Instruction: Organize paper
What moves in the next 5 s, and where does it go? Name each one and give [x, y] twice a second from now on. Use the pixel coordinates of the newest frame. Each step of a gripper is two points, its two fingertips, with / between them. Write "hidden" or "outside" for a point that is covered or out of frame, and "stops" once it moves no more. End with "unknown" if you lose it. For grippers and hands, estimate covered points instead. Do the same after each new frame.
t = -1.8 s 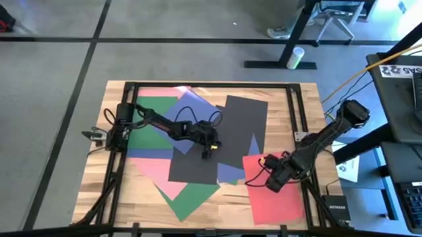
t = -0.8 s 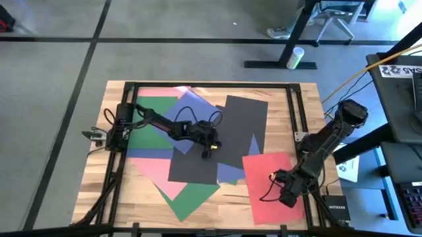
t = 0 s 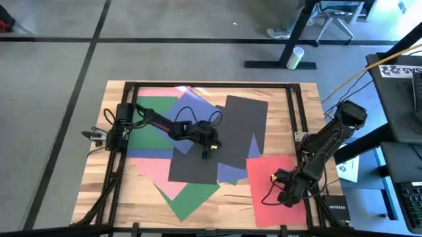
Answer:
red paper sheet: [275, 190] [278, 190] [261, 180] [254, 177] [257, 183] [264, 182] [265, 180] stops
right gripper: [287, 186]/[288, 188] [289, 187]/[291, 189] [280, 184]/[282, 186] [271, 184]/[272, 186] [276, 190]/[277, 192] [282, 190]/[284, 192] [279, 190]/[280, 192] [278, 194]/[280, 196] [282, 197]/[284, 199] [283, 197]/[284, 199] [278, 194]/[279, 196]

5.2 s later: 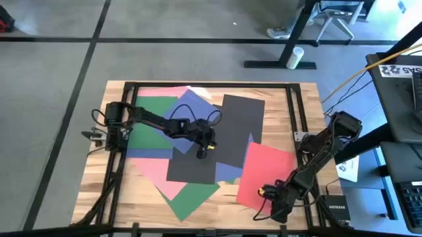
red paper sheet: [266, 178] [271, 183] [274, 186] stops
right gripper: [276, 194]/[278, 196] [283, 197]/[284, 199] [288, 199]/[289, 201] [290, 200]/[291, 202] [291, 201]/[293, 203] [291, 200]/[292, 202] [290, 200]/[291, 202] [290, 200]/[291, 202] [290, 201]/[291, 203] [286, 193]/[288, 195] [271, 162]/[272, 164]

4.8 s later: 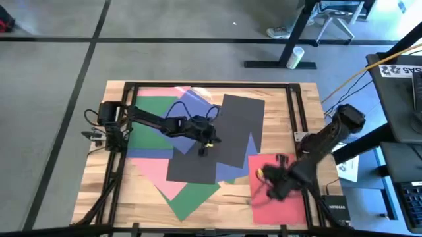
black paper sheet: [241, 122] [241, 122] [241, 122] [244, 120] [249, 116] [249, 116] [249, 116] [250, 116] [256, 116] [262, 117] [263, 117]
black paper sheet: [228, 136] [228, 136] [228, 136] [226, 137] [223, 139] [222, 140] [222, 140] [220, 142] [217, 146] stops
black paper sheet: [194, 153] [194, 153] [194, 153] [192, 153] [188, 154] [187, 155] [187, 155] [184, 154] [180, 154] stops
blue paper sheet: [230, 150] [230, 150] [230, 150] [229, 151] [227, 153] [226, 153] [226, 153] [222, 156] [216, 160] [214, 162] [214, 163]
right gripper: [279, 172]/[280, 174] [259, 147]/[260, 149] [251, 135]/[252, 137] [255, 131]/[256, 133] [257, 129]/[258, 131] [254, 133]/[255, 135] [255, 135]/[255, 137] [256, 135]/[257, 137] [262, 136]/[262, 138] [262, 135]/[262, 137] [257, 135]/[257, 137]

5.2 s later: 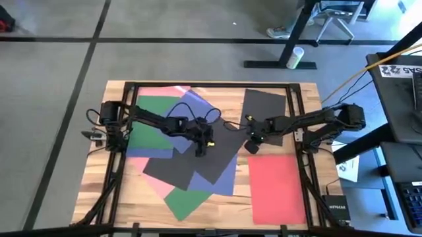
black paper sheet: [263, 117] [266, 121] [272, 123] [272, 123] [271, 122] [270, 120] [268, 118] stops
right gripper: [255, 136]/[255, 138] [258, 140]/[258, 142] [264, 142]/[264, 144] [261, 129]/[262, 131] [262, 125]/[262, 127] [261, 123]/[262, 125] [260, 121]/[261, 123] [260, 121]/[260, 123] [260, 119]/[260, 121] stops

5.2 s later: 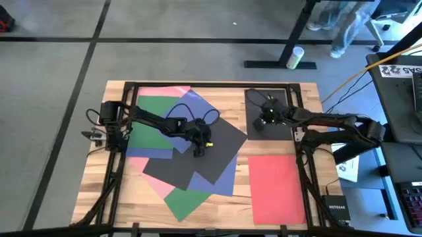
black paper sheet: [216, 149] [216, 149] [216, 149] [216, 149] [216, 149] [216, 149] [216, 149] [216, 149] [217, 148] [220, 142] [220, 139]
blue paper sheet: [214, 163] [214, 163] [214, 163] [214, 163] [214, 163] [214, 163] [214, 163] [214, 163] [215, 163] [219, 158] [220, 155]
green paper sheet: [182, 183] [182, 183] [182, 183] [182, 183] [182, 183] [182, 183] [182, 183] [182, 183] [186, 183] [195, 178] [198, 175]
left gripper: [196, 155]/[198, 155] [196, 155]/[198, 155] [196, 155]/[198, 155] [196, 156]/[198, 156] [196, 156]/[198, 156] [194, 157]/[196, 157] [185, 164]/[187, 164] [179, 169]/[181, 169] [182, 169]/[184, 169] [186, 164]/[188, 164] [187, 161]/[189, 161]
right gripper: [260, 117]/[261, 119] [263, 122]/[263, 124] [265, 127]/[266, 129] [265, 127]/[266, 129] [263, 126]/[264, 128] [259, 130]/[260, 132] [251, 144]/[252, 146] [240, 152]/[241, 154] [236, 164]/[237, 166] [237, 173]/[237, 175] [235, 174]/[235, 176]

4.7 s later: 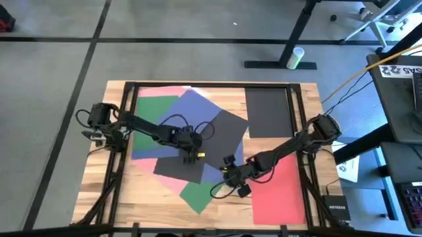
right gripper: [236, 174]/[237, 176] [234, 173]/[234, 175] [233, 173]/[233, 175] [234, 171]/[235, 173] [236, 170]/[236, 172] [235, 169]/[236, 171] [235, 169]/[235, 171] [234, 167]/[235, 169] stops

